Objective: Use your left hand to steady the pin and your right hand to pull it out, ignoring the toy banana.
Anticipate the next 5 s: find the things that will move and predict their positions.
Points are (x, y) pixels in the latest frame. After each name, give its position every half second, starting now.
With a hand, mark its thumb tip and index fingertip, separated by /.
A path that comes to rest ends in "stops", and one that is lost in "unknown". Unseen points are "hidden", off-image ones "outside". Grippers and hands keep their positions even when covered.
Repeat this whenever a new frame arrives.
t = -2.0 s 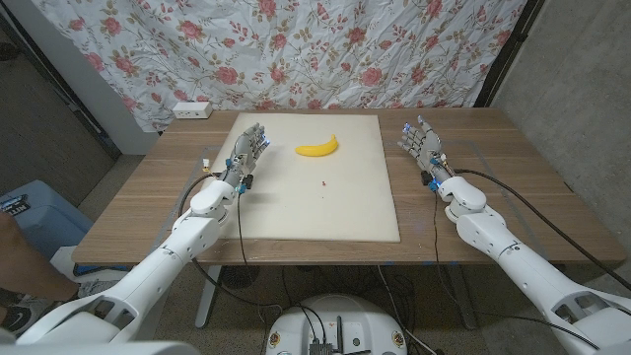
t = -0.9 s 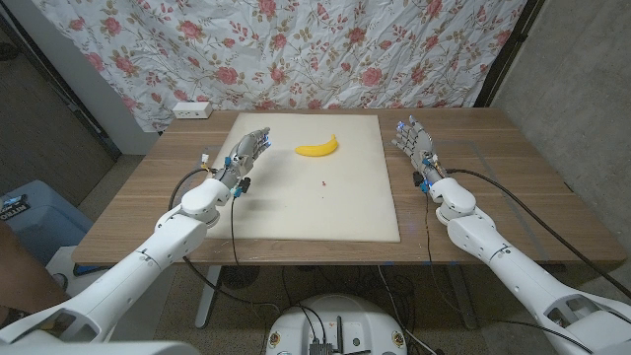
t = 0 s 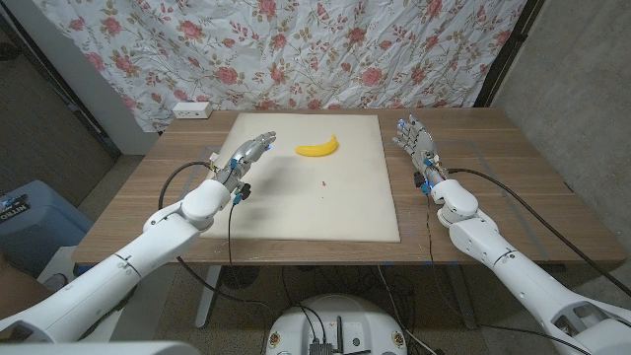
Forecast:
left hand: (273, 138)/(274, 132) (281, 144)/(279, 137) (289, 154)/(285, 145) (298, 164)/(293, 152) (305, 173)/(301, 161) (308, 183)/(305, 172) (308, 192)/(305, 179) (309, 198)/(306, 184) (310, 201)/(307, 187) stops

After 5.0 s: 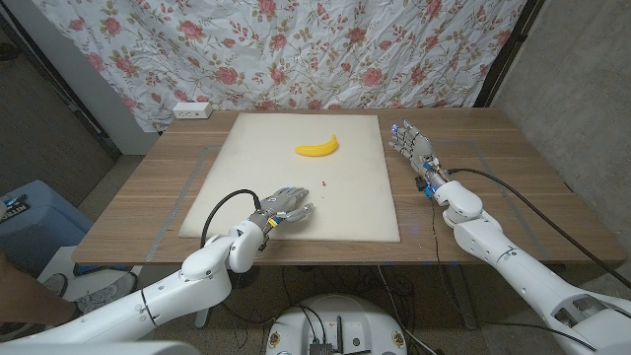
right hand: (389, 143)/(393, 125) (385, 144)/(387, 125) (380, 143)/(377, 127) (369, 142)/(364, 129) (354, 142)/(355, 131) (344, 152)/(344, 136) (336, 160)/(337, 141) (332, 168)/(330, 148) (329, 174)/(324, 153) (327, 178)/(321, 156) (327, 181)/(321, 160)

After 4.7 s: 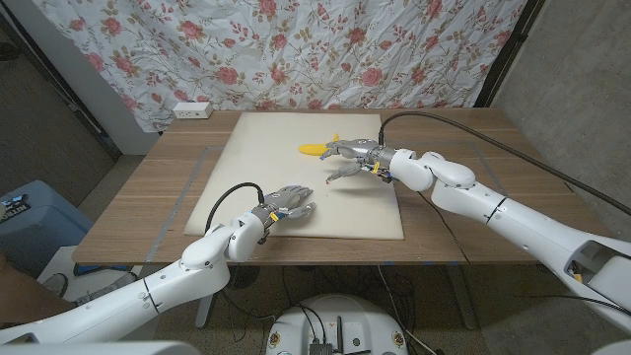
right hand: (326, 179)/(320, 158) (327, 182)/(321, 162) (328, 184)/(322, 166) (329, 185)/(324, 170) (330, 187)/(326, 174) (331, 187)/(326, 177) (329, 188)/(326, 179) (328, 188)/(327, 181) stops

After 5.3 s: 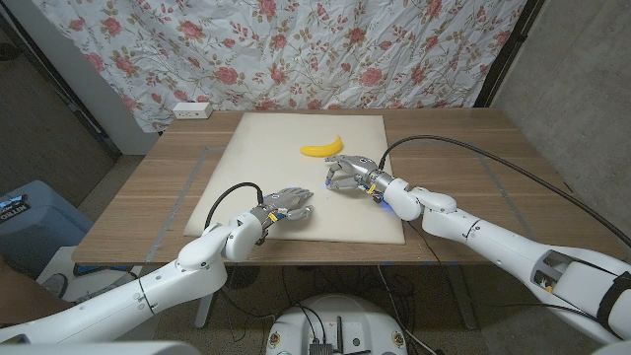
small red push pin: (327, 185) (327, 185) (327, 185) (327, 185) (327, 184) (328, 181) (329, 178) (330, 177) (332, 176) (334, 175) (339, 173)
left hand: (313, 208)/(314, 194) (313, 209)/(314, 194) (312, 210)/(313, 195) (312, 211)/(313, 195) (312, 211)/(313, 196) (312, 211)/(313, 196) (311, 210)/(312, 196) (310, 207)/(312, 192) (309, 203)/(311, 189) (307, 198)/(310, 185) (303, 187)/(305, 176)
right hand: (327, 186)/(327, 184) (327, 186)/(327, 184) (327, 186)/(328, 183) (327, 185)/(328, 183) (327, 184)/(328, 182) (328, 181)/(329, 179) (329, 178)/(330, 176) (330, 177)/(332, 175) (332, 176)/(334, 174) (334, 175)/(336, 172) (339, 173)/(341, 170)

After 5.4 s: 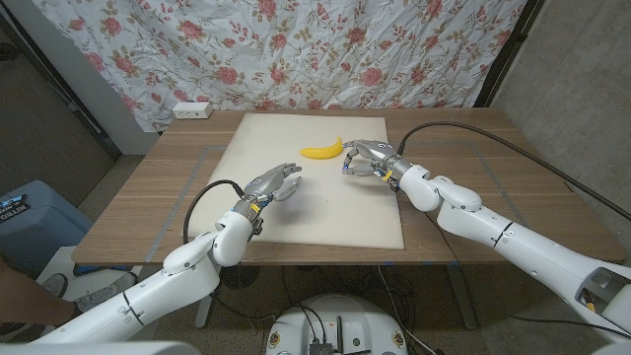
left hand: (301, 177)/(302, 169) (296, 171)/(297, 163) (292, 166)/(291, 157) (286, 162)/(285, 154) (278, 156)/(276, 149) (269, 153)/(268, 146) (262, 151)/(260, 144) (258, 151)/(256, 144) (254, 150)/(253, 144) (251, 149)/(250, 142) (250, 148)/(249, 141)
right hand: (342, 172)/(344, 169) (344, 174)/(346, 170) (346, 175)/(347, 171) (348, 175)/(348, 172) (349, 177)/(348, 174) (348, 178)/(347, 175) (345, 179)/(345, 174) (340, 180)/(341, 171) (334, 182)/(338, 167) (333, 183)/(338, 164) (329, 178)/(337, 158)

